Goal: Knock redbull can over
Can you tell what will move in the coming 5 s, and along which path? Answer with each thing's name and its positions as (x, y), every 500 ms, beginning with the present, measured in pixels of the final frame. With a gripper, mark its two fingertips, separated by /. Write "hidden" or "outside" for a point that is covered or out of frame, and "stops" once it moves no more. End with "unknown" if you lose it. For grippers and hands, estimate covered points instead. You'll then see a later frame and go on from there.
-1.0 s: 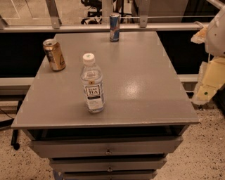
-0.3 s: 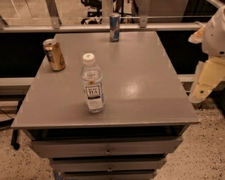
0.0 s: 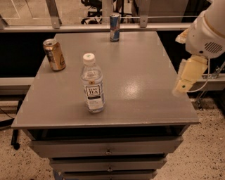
robot gripper with yellow fingers: (177, 94)/(176, 40) (149, 80)/(154, 34) (134, 71)/(141, 28) (129, 60)/(142, 23) (125, 50)/(143, 18) (118, 41)/(135, 18) (109, 36)/(126, 18) (103, 34)/(120, 18) (102, 33)/(117, 18) (108, 30)/(114, 23) (111, 28)/(115, 23)

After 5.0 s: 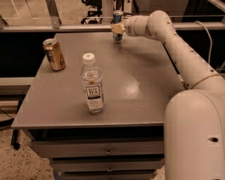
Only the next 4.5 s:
blue and silver Red Bull can: (118, 25) (124, 24) (129, 26) (126, 41) (123, 57) (118, 60) (115, 62) (110, 66) (109, 69) (114, 72)
robot gripper with yellow fingers: (111, 28)/(115, 23) (117, 27)/(120, 21) (123, 31)/(126, 24) (123, 47)/(122, 39) (122, 64)/(118, 54) (119, 67)/(114, 57) (117, 69)/(111, 59) (123, 74)/(105, 51) (127, 76)/(102, 47) (130, 76)/(111, 43)

